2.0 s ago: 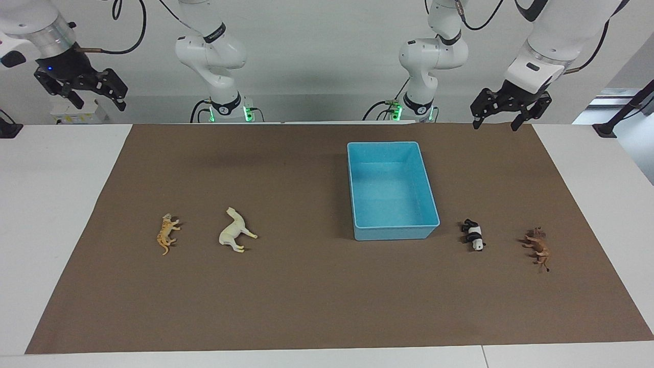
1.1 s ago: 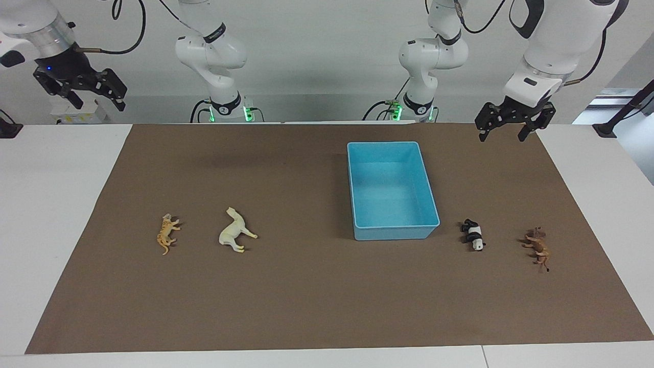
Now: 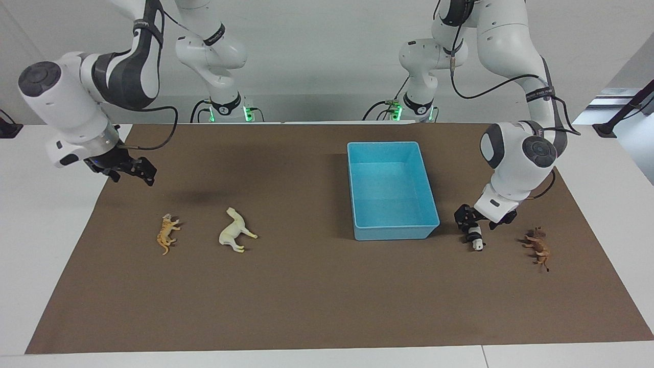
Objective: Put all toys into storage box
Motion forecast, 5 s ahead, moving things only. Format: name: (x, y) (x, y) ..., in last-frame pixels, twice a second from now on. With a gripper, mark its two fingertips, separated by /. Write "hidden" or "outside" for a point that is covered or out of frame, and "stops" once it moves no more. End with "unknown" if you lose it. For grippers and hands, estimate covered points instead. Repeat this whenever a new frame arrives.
orange toy tiger: (167, 233) (167, 233) (167, 233) (167, 233) (166, 233) (163, 234) (176, 226) (240, 197) (359, 152) (383, 160) (394, 175)
toy panda: (473, 235) (473, 235) (473, 235) (470, 223) (424, 184) (386, 193) stops
robot's left gripper: (462, 227)/(491, 227) (458, 232)/(486, 232) (461, 234)/(477, 234) (472, 224)/(489, 224) (407, 177)/(426, 176) (408, 176)/(440, 174) (495, 193)/(529, 198) (529, 226)/(561, 231) (532, 237)/(562, 239) (525, 240)/(554, 241) (524, 241)/(543, 242)
robot's right gripper: (118, 180)/(150, 183) (127, 206)/(157, 211) (144, 229)/(173, 234) (150, 236)/(179, 237) (149, 238)/(177, 238) (156, 238)/(168, 239) (159, 236)/(171, 236) (222, 203)/(235, 206) (351, 157)/(364, 161) (381, 167)/(395, 171) (344, 162)/(370, 176)

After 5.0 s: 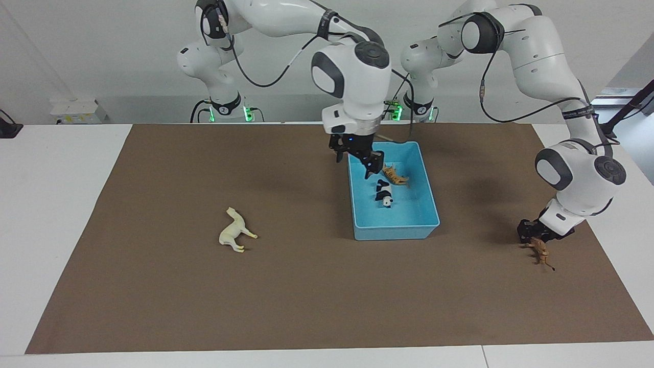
cream toy horse: (235, 231) (235, 231) (235, 231) (235, 232) (235, 231) (266, 206) (380, 187) (390, 205) (376, 217) stops
brown toy lion: (539, 246) (534, 241) (477, 188) (407, 180) (405, 210) (405, 210) (406, 210) (409, 211) stops
robot's left gripper: (524, 241)/(543, 242) (528, 240)/(541, 241) (466, 184)/(481, 183) (395, 173)/(414, 173) (421, 178)/(452, 175) (498, 152)/(531, 148) (500, 128)/(533, 124) (503, 124)/(536, 120) (499, 124)/(533, 121) stops
robot's right gripper: (340, 163)/(366, 178) (242, 209)/(264, 229) (227, 223)/(248, 240) (221, 230)/(242, 245) (224, 235)/(238, 244) (259, 206)/(272, 214) (376, 183)/(390, 188) (381, 176)/(405, 187) (318, 186)/(341, 203) (198, 196)/(231, 203) (108, 184)/(146, 181)

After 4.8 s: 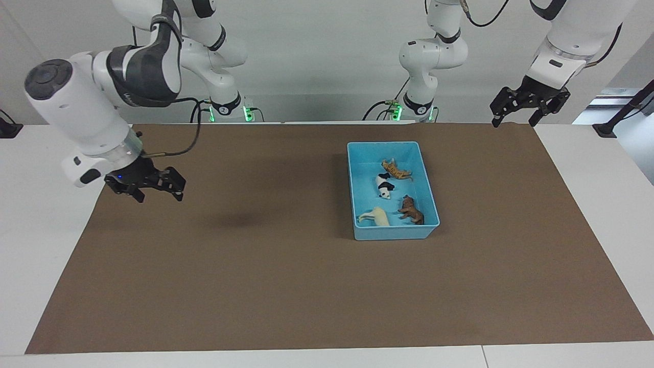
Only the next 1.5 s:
robot's left gripper: (497, 124)/(532, 123) (495, 124)/(529, 123) (492, 121)/(525, 120) (483, 110)/(515, 109)
robot's right gripper: (143, 200)/(179, 199) (100, 149)/(139, 146) (101, 120)/(138, 118) (90, 111)/(129, 110)

